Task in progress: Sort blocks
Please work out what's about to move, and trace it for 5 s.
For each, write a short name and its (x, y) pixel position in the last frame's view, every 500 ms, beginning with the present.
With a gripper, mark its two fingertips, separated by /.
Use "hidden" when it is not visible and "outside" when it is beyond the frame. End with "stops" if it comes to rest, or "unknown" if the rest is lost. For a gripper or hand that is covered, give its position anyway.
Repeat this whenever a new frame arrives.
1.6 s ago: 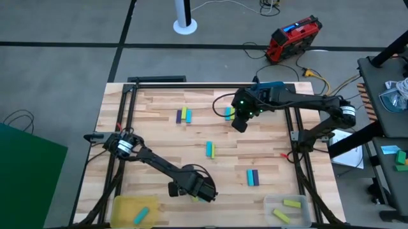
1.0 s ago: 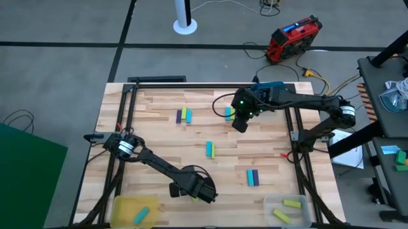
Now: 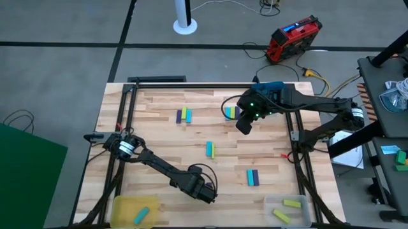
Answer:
lime green block: hidden hidden hidden hidden hidden (209, 144) (215, 136) (221, 134) (228, 131) (239, 136) (271, 169)
left gripper: (193, 193)/(201, 191) (193, 193)/(200, 191) (193, 193)/(199, 191) (194, 189)/(199, 188) (194, 172)/(199, 169) (205, 148)/(207, 142) (214, 139)/(214, 134) (216, 138)/(214, 130) (219, 137)/(214, 127) (219, 135)/(214, 124) (210, 131)/(209, 119)
right gripper: (248, 123)/(245, 113) (248, 123)/(245, 113) (248, 123)/(245, 113) (246, 124)/(243, 114) (235, 128)/(231, 121) (221, 130)/(217, 127) (218, 135)/(215, 132) (225, 134)/(221, 130) (231, 132)/(228, 128) (243, 137)/(240, 133) (274, 170)/(271, 166)

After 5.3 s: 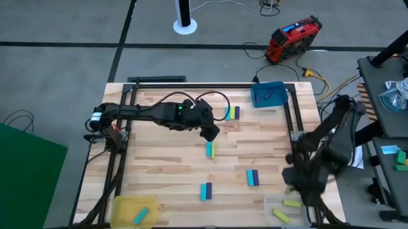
lime green block: (290, 188) hidden hidden hidden (295, 214) stops
left gripper: (205, 128)/(206, 116) (201, 128)/(203, 117) (197, 127)/(200, 116) (193, 125)/(196, 114) (189, 123)/(193, 113) (180, 125)/(187, 118) (188, 139)/(196, 132) (192, 137)/(198, 130) (196, 139)/(200, 133) (199, 143)/(203, 137) (201, 147)/(206, 141)
right gripper: (293, 190)/(289, 186) (296, 211)/(291, 211) (281, 176)/(276, 173) (266, 141)/(261, 136) (251, 106)/(246, 99) (251, 90)/(247, 83) (248, 86)/(245, 79) (250, 88)/(247, 80) (254, 92)/(251, 84) stops

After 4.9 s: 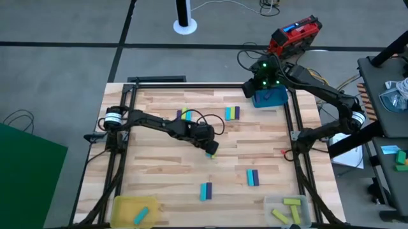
teal block: (208, 149) (208, 149) (208, 150) (207, 151) (206, 151) (205, 151) (204, 151) (201, 148) (188, 146) (175, 148) hidden
left gripper: (201, 146)/(205, 141) (203, 148)/(208, 143) (202, 148)/(210, 145) (202, 148)/(210, 148) (202, 148)/(210, 150) (202, 148)/(209, 151) (202, 148)/(208, 152) (199, 146)/(204, 149) (186, 144)/(191, 147) (151, 168)/(157, 170) (126, 202)/(129, 205)

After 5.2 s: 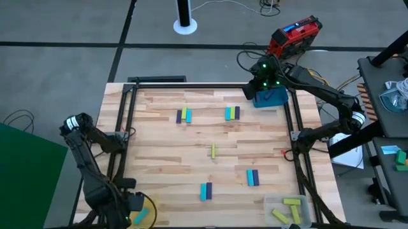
left gripper: (124, 209)/(124, 215) (123, 208)/(124, 217) (126, 203)/(128, 212) (143, 183)/(151, 175) (163, 147)/(168, 135) (167, 120)/(171, 109) (167, 112)/(172, 102) (166, 112)/(171, 102) (164, 111)/(171, 103) (159, 115)/(170, 107) (152, 117)/(161, 109)
right gripper: (254, 93)/(251, 85) (254, 93)/(251, 85) (254, 92)/(250, 84) (252, 89)/(248, 81) (251, 89)/(247, 81) (247, 87)/(244, 79) (241, 91)/(238, 83) (237, 105)/(234, 96) (233, 118)/(229, 110) (234, 132)/(229, 125) (239, 143)/(234, 136)

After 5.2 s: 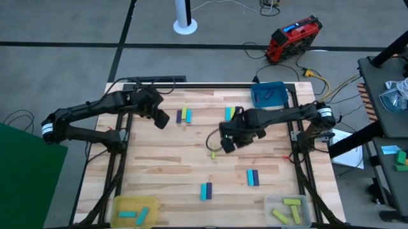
teal block: (250, 177) (250, 177) (250, 177) (250, 177) (250, 177) (250, 177) (250, 177) (250, 177) (249, 176) (224, 156) (200, 134)
left gripper: (149, 118)/(158, 110) (148, 118)/(156, 110) (145, 119)/(153, 111) (144, 119)/(152, 111) (143, 120)/(152, 112) (143, 120)/(152, 112) (146, 119)/(155, 111) (148, 118)/(158, 110) (160, 118)/(167, 112) (177, 114)/(178, 107) (184, 122)/(187, 115)
right gripper: (242, 147)/(236, 141) (249, 168)/(241, 164) (252, 176)/(244, 174) (253, 176)/(245, 175) (253, 177)/(246, 176) (254, 177)/(246, 178) (253, 177)/(247, 178) (253, 177)/(247, 178) (251, 175)/(246, 177) (228, 155)/(224, 159) (203, 133)/(200, 137)

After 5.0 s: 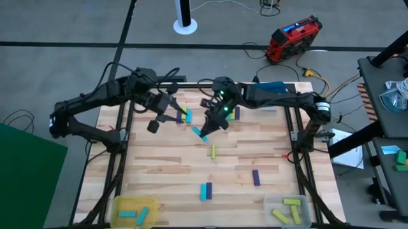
teal block: (200, 134) (192, 129) (189, 127) (188, 126) (176, 126) (145, 162) (130, 192) hidden hidden hidden hidden
left gripper: (184, 122)/(187, 115) (184, 125)/(188, 118) (183, 126)/(187, 120) (181, 124)/(184, 120) (171, 126)/(174, 122) (141, 162)/(145, 159) (127, 194)/(130, 189) (118, 211)/(119, 206) (115, 217)/(116, 212) (117, 219)/(118, 212) (117, 220)/(119, 211)
right gripper: (203, 133)/(200, 137) (196, 128)/(192, 132) (193, 126)/(189, 130) (192, 124)/(190, 129) (195, 116)/(198, 121) (208, 108)/(210, 110) (206, 106)/(208, 109) (206, 105)/(207, 108) stops

